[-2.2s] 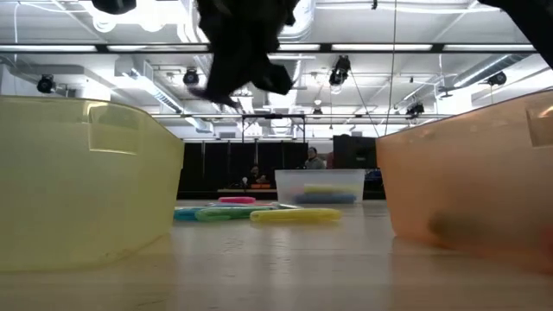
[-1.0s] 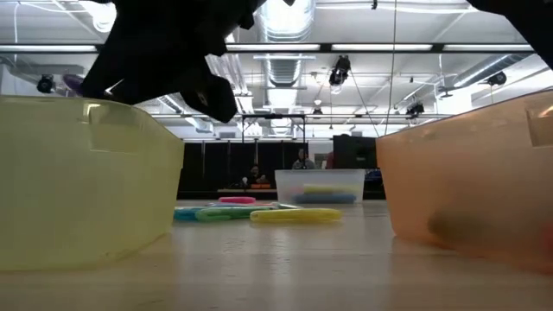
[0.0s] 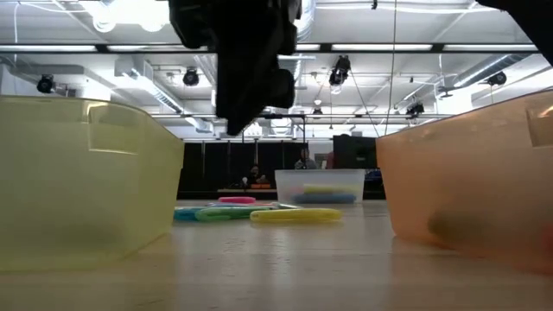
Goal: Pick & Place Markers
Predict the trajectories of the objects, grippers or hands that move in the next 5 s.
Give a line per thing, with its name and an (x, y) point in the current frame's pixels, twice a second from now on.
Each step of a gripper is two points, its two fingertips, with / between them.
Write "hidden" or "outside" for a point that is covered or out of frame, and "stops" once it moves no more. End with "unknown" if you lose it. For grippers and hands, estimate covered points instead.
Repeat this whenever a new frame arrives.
yellow marker: (296, 215) (296, 215) (296, 215) (289, 205) (259, 156) (188, 56) (137, 52) (105, 92) hidden hidden hidden
robot's right gripper: (224, 118)/(233, 134) (264, 170)/(267, 173) (304, 219)/(302, 218) (308, 231)/(307, 230) (284, 190)/(284, 191) (182, 49)/(183, 52) (126, 20)/(129, 26) (108, 98)/(112, 104) (100, 101)/(119, 123) (174, 94)/(192, 110) (260, 156)/(273, 159)

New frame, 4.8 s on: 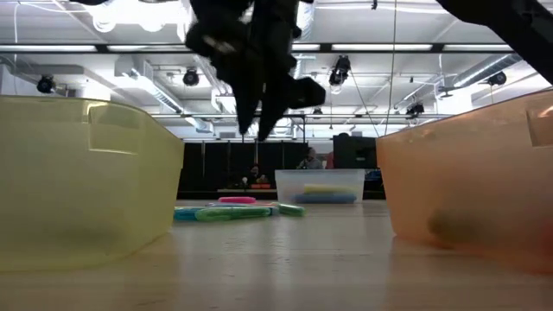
green marker: (289, 209) (289, 209) (290, 210) (253, 166) (216, 122) (194, 95) hidden hidden hidden hidden hidden
robot's right gripper: (245, 135)/(259, 141) (285, 189)/(297, 189) (287, 209)/(299, 210) (297, 218)/(300, 218) (259, 167)/(261, 168) (164, 65)/(166, 68) (122, 84)/(124, 88) (114, 84)/(126, 99) (134, 58)/(146, 75) (203, 110)/(209, 117) (223, 146)/(229, 150)

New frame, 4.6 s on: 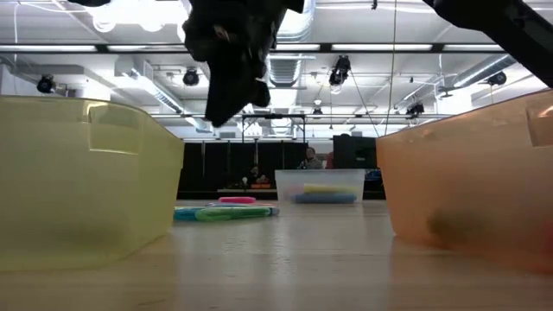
robot's left gripper: outside outside outside outside outside outside outside (182, 38)/(181, 23) (223, 108)/(222, 109) (236, 157)/(235, 159) (235, 188)/(233, 189)
robot's right gripper: (209, 119)/(214, 125) (227, 149)/(233, 152) (234, 151)/(239, 154) (233, 172)/(239, 175) (231, 181)/(239, 184) (234, 183)/(244, 186) (219, 84)/(219, 85) outside outside stops

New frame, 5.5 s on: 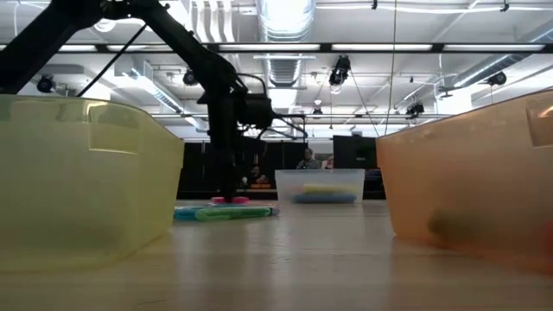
pink marker: (230, 200) (232, 200) (223, 167) (190, 120) (156, 73) (100, 53) (45, 65) hidden hidden hidden hidden
robot's left gripper: (230, 197)/(227, 198) (230, 197)/(230, 197) (220, 164)/(220, 164) (199, 94)/(198, 92) (160, 56)/(159, 53) (114, 32)/(113, 28) outside (26, 133)/(7, 122) (89, 50)/(91, 29) outside outside
robot's right gripper: outside outside outside outside outside outside outside outside (298, 3)/(298, 3) (247, 22)/(252, 34) (245, 114)/(253, 123)

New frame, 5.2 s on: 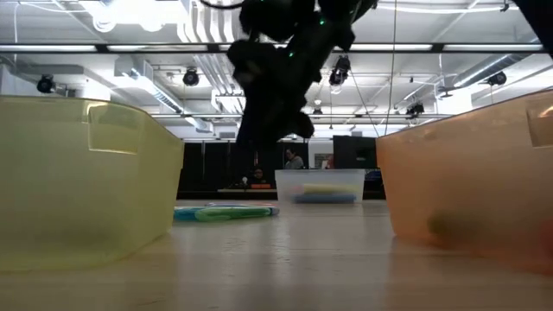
purple marker: (245, 209) (245, 209) (245, 208) (245, 208) (245, 208) (245, 208) (232, 185) (203, 153) (112, 86) hidden hidden
robot's right gripper: (239, 146)/(248, 154) (232, 197)/(240, 199) (233, 206)/(239, 208) (246, 197)/(249, 199) (244, 203)/(246, 205) (254, 222)/(256, 223) (246, 214)/(247, 214) (216, 153)/(216, 154) (110, 76)/(112, 79) (115, 111)/(124, 120) (109, 104)/(134, 128)

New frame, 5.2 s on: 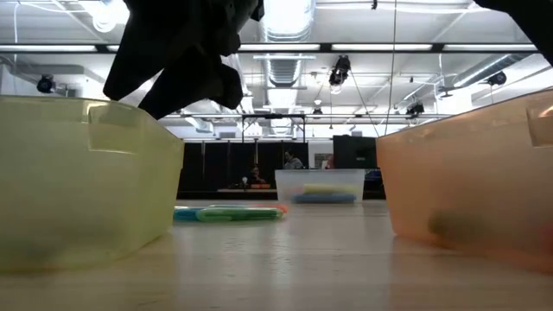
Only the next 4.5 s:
orange marker: (256, 209) (256, 209) (256, 209) (256, 209) (257, 209) (254, 207) (230, 181) (171, 102) (105, 53) hidden
robot's right gripper: (114, 99)/(137, 123) (194, 127)/(205, 140) (243, 150)/(246, 155) (264, 199)/(267, 199) (260, 215)/(263, 215) (264, 224)/(266, 224) (238, 188)/(239, 188) (186, 100)/(188, 102) (105, 64)/(110, 69) (119, 133)/(125, 137)

